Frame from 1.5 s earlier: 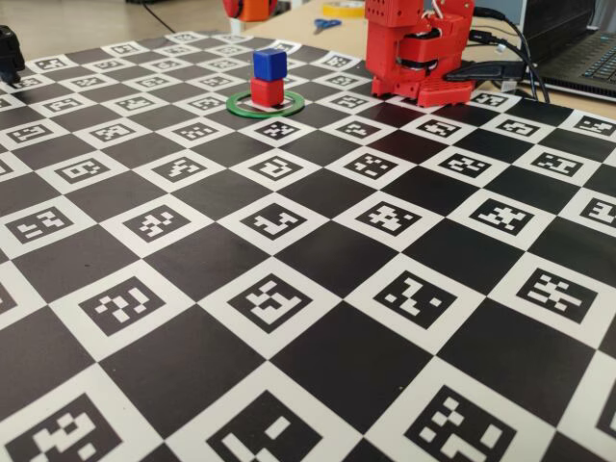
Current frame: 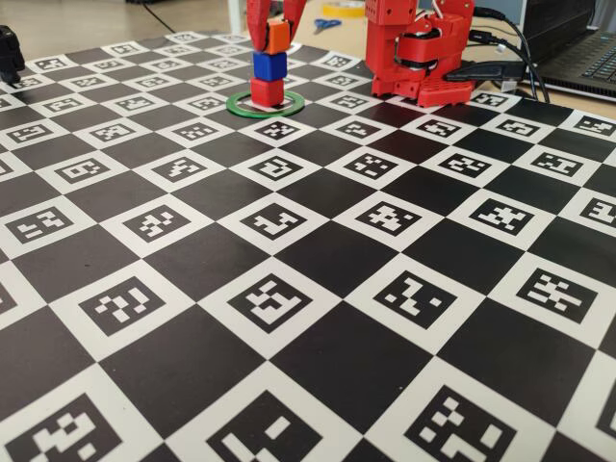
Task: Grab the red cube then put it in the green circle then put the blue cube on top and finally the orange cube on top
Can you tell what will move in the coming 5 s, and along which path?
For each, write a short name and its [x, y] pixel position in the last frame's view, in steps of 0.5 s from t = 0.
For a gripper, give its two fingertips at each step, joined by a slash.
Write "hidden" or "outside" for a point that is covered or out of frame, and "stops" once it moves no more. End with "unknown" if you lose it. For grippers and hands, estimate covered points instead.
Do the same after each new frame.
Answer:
red robot gripper: [261, 51]/[287, 44] [258, 51]/[285, 44] [254, 51]/[285, 44] [241, 49]/[291, 46] [242, 24]/[294, 25] outside outside [311, 18]/[315, 15] [333, 118]/[339, 117] [347, 122]/[354, 121] [343, 119]/[351, 118]

